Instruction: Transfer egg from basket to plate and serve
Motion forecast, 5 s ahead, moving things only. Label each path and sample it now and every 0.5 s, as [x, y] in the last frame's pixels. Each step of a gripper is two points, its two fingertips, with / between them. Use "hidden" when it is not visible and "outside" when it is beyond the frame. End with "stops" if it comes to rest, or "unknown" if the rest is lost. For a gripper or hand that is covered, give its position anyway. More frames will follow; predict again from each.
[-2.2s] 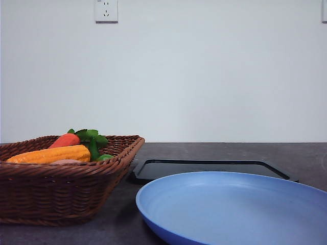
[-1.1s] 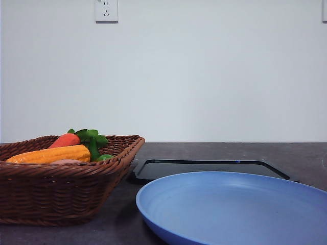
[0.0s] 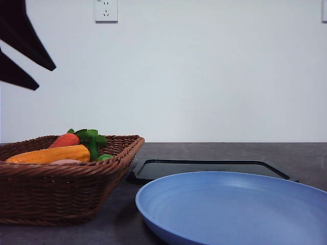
blue plate: [241, 212] [239, 209] [237, 205] [239, 182] [246, 129] [250, 82] [249, 54] [252, 62] [258, 110] [260, 174] [257, 172]
brown egg: [66, 176] [66, 176] [66, 176] [66, 176] [66, 176] [66, 176] hidden hidden [107, 97] [195, 54] [245, 123]
left gripper: [54, 68]/[37, 88] [56, 69]/[37, 92] [58, 70]/[37, 96] [60, 85]/[41, 106] [63, 121]/[52, 126] [65, 158]/[62, 152] [66, 183]/[68, 176] [69, 168]/[66, 161] [119, 101]/[101, 100] [215, 50]/[183, 57] [269, 127]/[234, 124]

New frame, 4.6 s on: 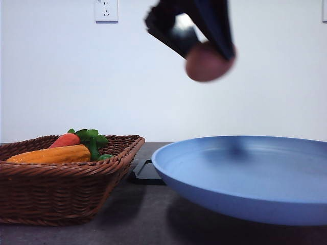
blue plate: [260, 180] [256, 169] [258, 178] [245, 159] [223, 150] [214, 156] [214, 160] [214, 163] stops
brown egg: [210, 61] [254, 138] [262, 149] [250, 145] [224, 147] [204, 154] [188, 156] [177, 157] stops
left gripper: [231, 58]/[198, 63] [278, 144]/[243, 139] [274, 130]/[238, 127] [217, 50]/[191, 49] outside outside outside outside outside [6, 55]/[0, 72] outside
right gripper: outside outside outside [291, 138]/[297, 144] [271, 146]/[277, 149] [264, 132]/[269, 134] [275, 100]/[279, 102] [280, 61]/[283, 63] [290, 67]/[292, 70] [298, 75]/[300, 79] [298, 74]/[300, 78]

